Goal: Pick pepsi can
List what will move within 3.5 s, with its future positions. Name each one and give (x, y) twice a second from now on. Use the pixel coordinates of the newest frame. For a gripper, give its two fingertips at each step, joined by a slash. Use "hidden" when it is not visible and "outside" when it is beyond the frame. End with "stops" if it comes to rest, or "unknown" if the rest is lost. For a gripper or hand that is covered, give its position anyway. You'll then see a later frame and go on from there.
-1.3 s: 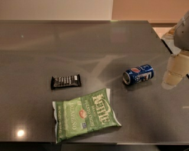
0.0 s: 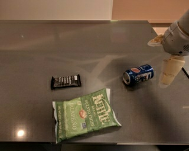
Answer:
blue Pepsi can: (138, 75) (138, 75) (138, 75) (138, 75) (137, 74) (137, 71) (138, 60) (138, 52)
robot gripper: (148, 44)/(162, 87) (143, 50)/(159, 88) (138, 55)/(156, 90) (135, 61)/(151, 90) (135, 65)/(146, 86) (137, 64)/(144, 79) (139, 52)/(145, 68) (139, 44)/(146, 60)

